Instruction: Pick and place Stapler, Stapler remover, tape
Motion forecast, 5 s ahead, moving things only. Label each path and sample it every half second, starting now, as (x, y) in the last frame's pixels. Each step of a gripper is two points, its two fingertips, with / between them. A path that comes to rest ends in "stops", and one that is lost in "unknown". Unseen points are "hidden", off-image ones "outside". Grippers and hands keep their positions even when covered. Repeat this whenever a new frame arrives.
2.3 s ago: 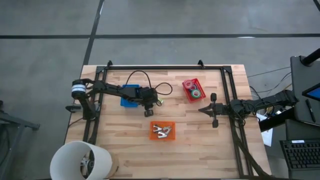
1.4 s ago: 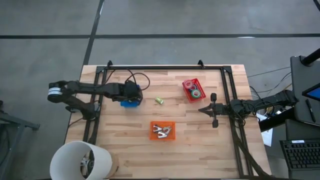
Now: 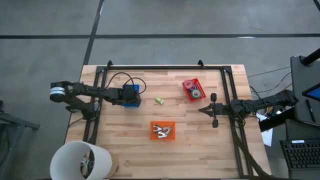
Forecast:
robot's left gripper: (132, 96)/(134, 97) (133, 96)/(135, 97) (137, 91)/(140, 93) (153, 94)/(154, 98) (161, 95)/(161, 101) (161, 95)/(159, 102) (160, 99)/(160, 105) (160, 99)/(161, 102) (157, 98)/(158, 101) (146, 96)/(148, 99) (133, 90)/(136, 92)

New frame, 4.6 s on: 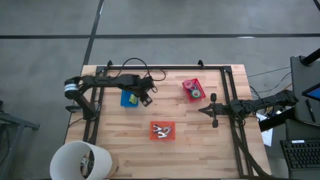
robot's left gripper: (144, 94)/(146, 97) (130, 91)/(133, 93) (128, 98)/(131, 100) (129, 96)/(133, 98) (143, 94)/(145, 95) (150, 98)/(150, 98) (138, 99)/(138, 99) (130, 100)/(130, 100) (130, 102)/(130, 102) stops

